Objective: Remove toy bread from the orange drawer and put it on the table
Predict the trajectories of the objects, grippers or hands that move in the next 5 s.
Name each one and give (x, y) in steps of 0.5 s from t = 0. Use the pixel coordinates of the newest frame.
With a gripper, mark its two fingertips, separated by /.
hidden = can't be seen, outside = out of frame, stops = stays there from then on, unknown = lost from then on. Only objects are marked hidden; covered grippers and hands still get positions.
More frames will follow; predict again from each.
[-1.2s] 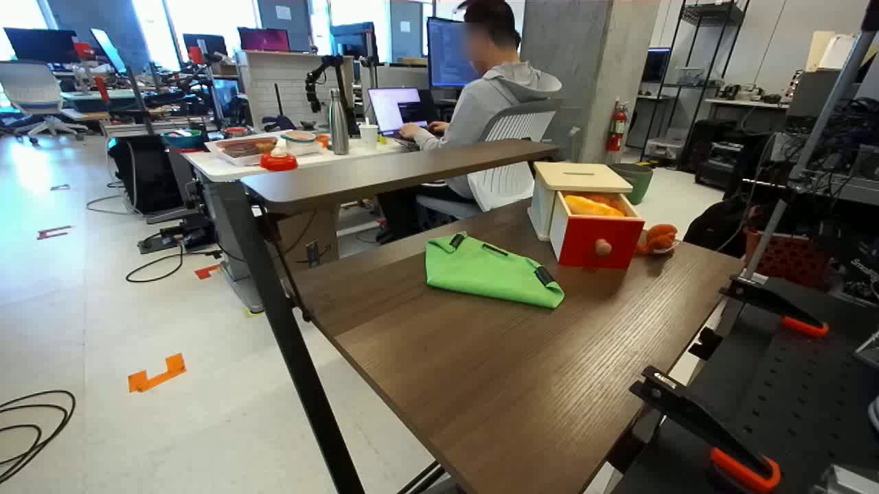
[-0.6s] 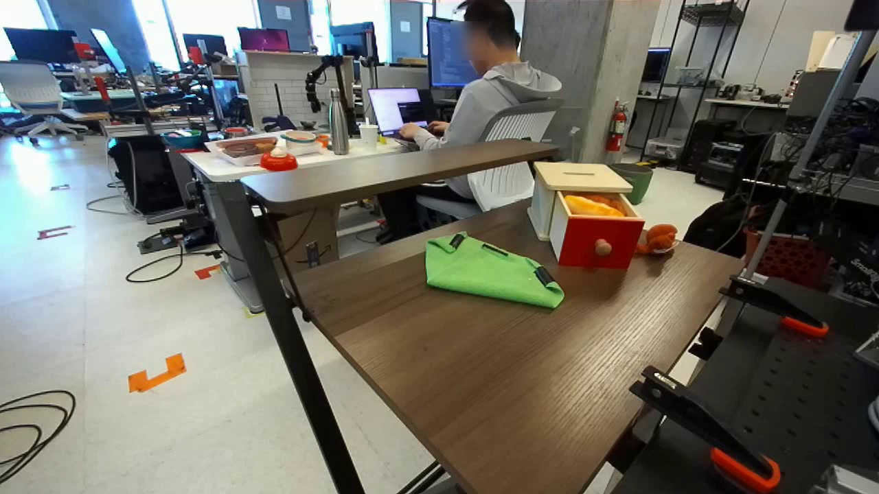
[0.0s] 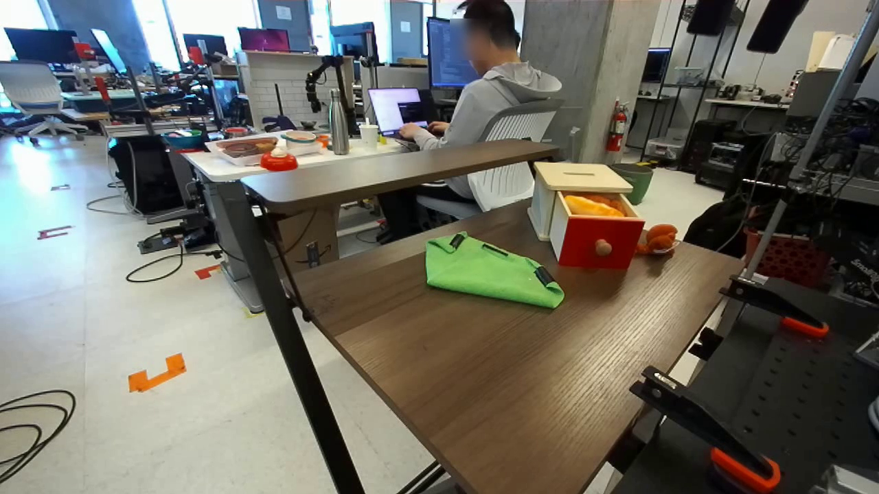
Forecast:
gripper: (760, 49)/(706, 35) (725, 86)/(661, 87) (696, 132)/(638, 143) (668, 160)/(619, 178) (651, 170)/(606, 190) (639, 180)/(596, 200) (636, 188)/(594, 209) (627, 193)/(586, 213) (618, 200)/(587, 217) (610, 209)/(594, 217) (604, 215)/(588, 223)

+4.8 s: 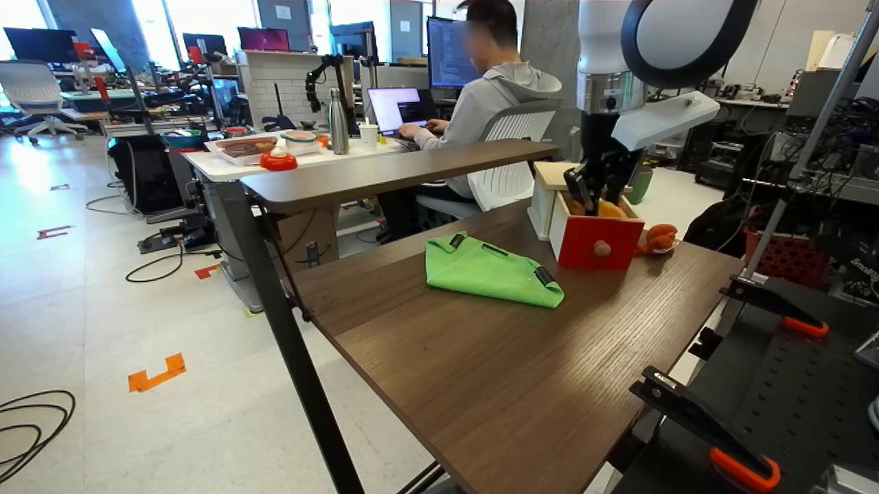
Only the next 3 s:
toy bread loaf: (596, 209) (592, 212) (604, 226) (609, 259) (607, 303) (606, 321) (606, 321)
gripper: (609, 210)/(592, 219) (599, 214)/(584, 221) (610, 214)/(596, 222) (618, 268)/(610, 281) (612, 309)/(608, 324) (606, 306)/(596, 334) (590, 276)/(576, 309)

